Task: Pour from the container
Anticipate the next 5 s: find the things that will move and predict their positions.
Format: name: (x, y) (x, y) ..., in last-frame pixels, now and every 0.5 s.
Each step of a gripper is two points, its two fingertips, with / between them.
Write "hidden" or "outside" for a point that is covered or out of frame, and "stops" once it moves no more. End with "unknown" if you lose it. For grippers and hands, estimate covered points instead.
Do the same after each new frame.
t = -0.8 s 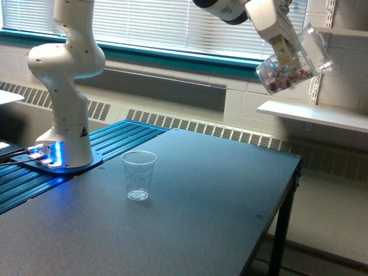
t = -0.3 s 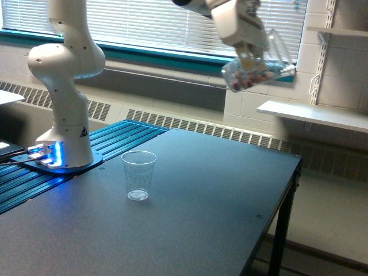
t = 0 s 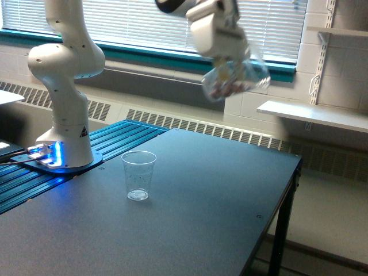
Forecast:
clear plastic container: (236, 75) (193, 124) (191, 118) (188, 113) (181, 111) (172, 111) (166, 110) (160, 108) (152, 104) (154, 104) (158, 105)
pile of wrapped candies: (228, 89) (186, 134) (185, 128) (182, 122) (177, 118) (169, 116) (164, 115) (158, 111) (151, 107) (153, 106) (157, 106)
single wrapped candy: (228, 89) (186, 134) (185, 128) (182, 122) (177, 118) (169, 116) (164, 115) (158, 111) (151, 107) (154, 107) (158, 112)
gripper: (232, 74)/(233, 75) (190, 124)/(192, 123) (183, 122)/(185, 122) (183, 116)/(185, 115) (177, 113)/(179, 112) (167, 111)/(170, 110) (163, 112)/(166, 112) (158, 108)/(161, 108) (150, 102)/(153, 101) (153, 102)/(156, 101) (157, 103)/(159, 102)

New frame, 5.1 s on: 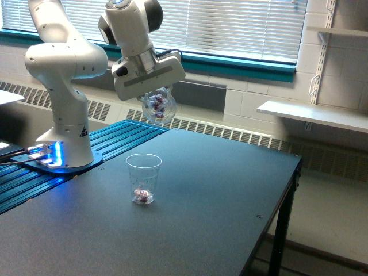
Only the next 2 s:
clear plastic container: (159, 105) (159, 104) (152, 103) (148, 103) (146, 105)
pile of wrapped candies: (158, 106) (158, 109) (149, 163) (143, 195) (143, 194)
single wrapped candy: (159, 113) (160, 123) (164, 166) (167, 189) (167, 189)
gripper: (158, 102)/(160, 101) (160, 101)/(163, 100) (152, 101)/(155, 100) (150, 99)/(152, 98) (148, 102)/(150, 101)

